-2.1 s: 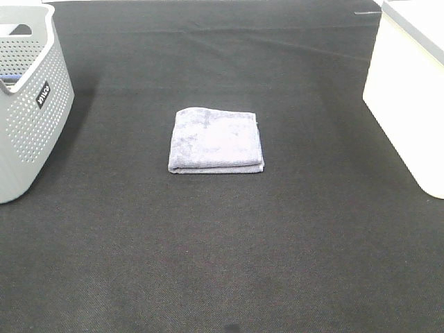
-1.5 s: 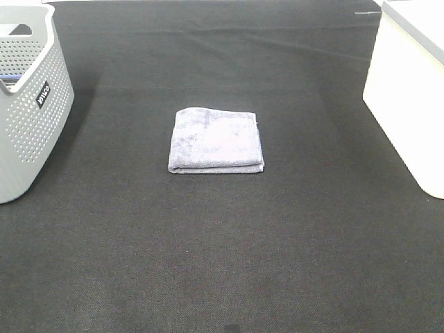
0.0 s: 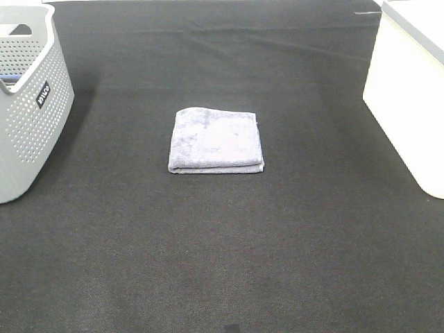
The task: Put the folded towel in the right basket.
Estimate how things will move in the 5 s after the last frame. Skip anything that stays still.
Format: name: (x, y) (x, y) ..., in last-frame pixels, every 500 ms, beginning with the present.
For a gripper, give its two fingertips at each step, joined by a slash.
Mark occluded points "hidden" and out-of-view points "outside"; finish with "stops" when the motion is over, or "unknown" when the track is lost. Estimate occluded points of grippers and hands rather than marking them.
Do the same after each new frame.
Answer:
black robot gripper: outside outside outside outside outside outside outside outside (270, 82)/(310, 89) (258, 110)/(293, 121) (248, 131)/(280, 143)

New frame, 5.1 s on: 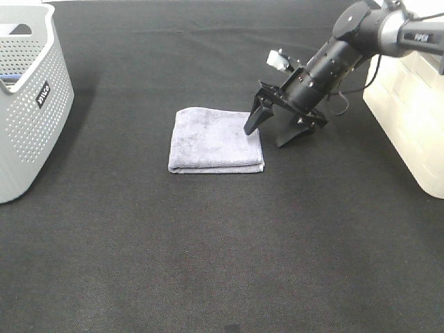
folded lavender towel: (216, 141) (216, 141) (224, 129) (230, 119) hidden hidden hidden hidden hidden hidden hidden
black robot gripper: (247, 134)/(279, 146) (235, 138)/(263, 145) (238, 121)/(253, 124) (244, 106)/(250, 107) outside outside outside outside outside outside outside

